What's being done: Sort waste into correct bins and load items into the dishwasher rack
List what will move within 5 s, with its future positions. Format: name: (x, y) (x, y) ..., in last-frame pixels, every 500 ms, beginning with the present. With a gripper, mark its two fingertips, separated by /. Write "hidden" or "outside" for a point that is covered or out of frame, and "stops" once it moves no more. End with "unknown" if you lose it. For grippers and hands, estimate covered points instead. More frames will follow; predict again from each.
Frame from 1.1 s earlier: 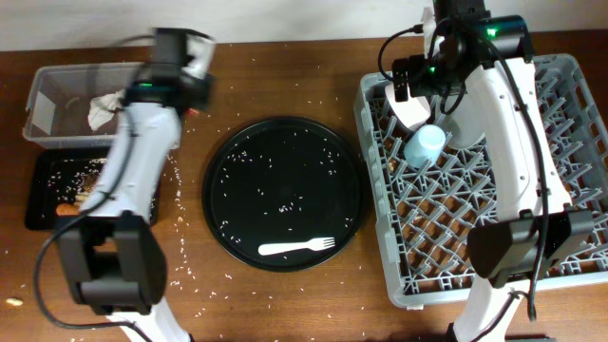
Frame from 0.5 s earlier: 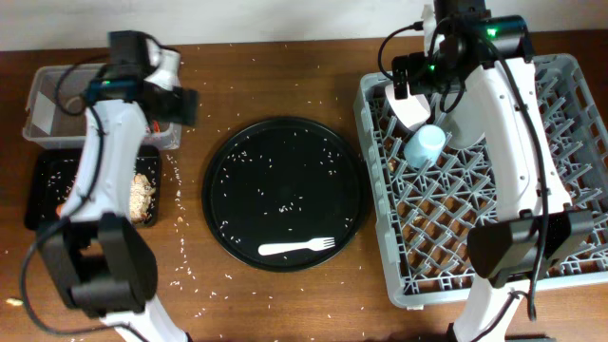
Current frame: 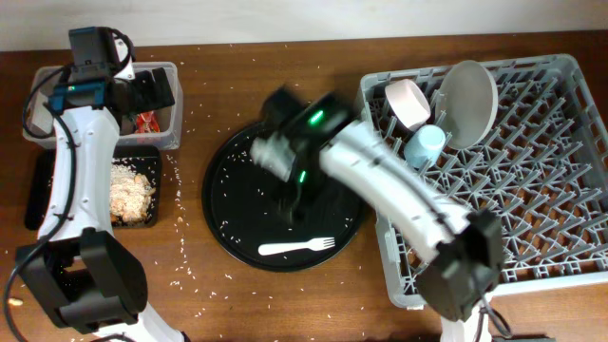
white plastic fork: (296, 246) (293, 242) hidden (295, 215) (295, 215) (295, 215) (300, 207) (312, 197) (394, 142) (383, 143) (382, 143)
robot's left gripper: (121, 102)/(169, 90) (122, 99)/(168, 86) (122, 99)/(168, 86) (123, 99)/(169, 86) (123, 101)/(169, 88) (118, 82)/(164, 69) (107, 51)/(155, 38) (112, 64)/(159, 51) stops
robot's right gripper: (289, 214)/(314, 182) (310, 248)/(321, 225) (313, 232)/(314, 230) (297, 214)/(306, 199) (300, 221)/(307, 207) (302, 225)/(320, 198) (295, 211)/(304, 195) (309, 198)/(309, 197) (390, 126)/(390, 126) (384, 135)/(412, 133) (422, 102)/(478, 100)

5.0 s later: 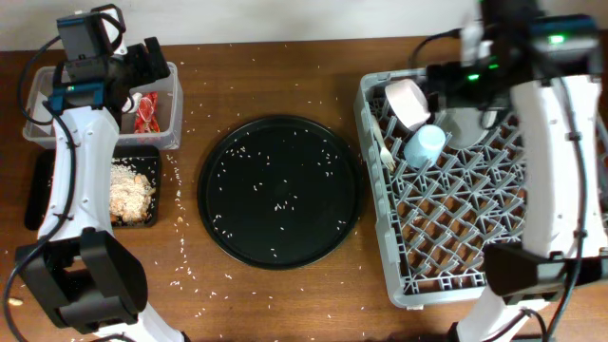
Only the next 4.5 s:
robot's left gripper: (112, 65)/(159, 53) (112, 66)/(159, 53) (113, 65)/(160, 53) (113, 65)/(160, 53) (115, 78)/(162, 65) (100, 184)/(155, 173) (120, 231)/(172, 219) stops
robot's right gripper: (431, 98)/(487, 98) (477, 96)/(542, 97) (451, 193)/(500, 198) (442, 203)/(489, 208) stops

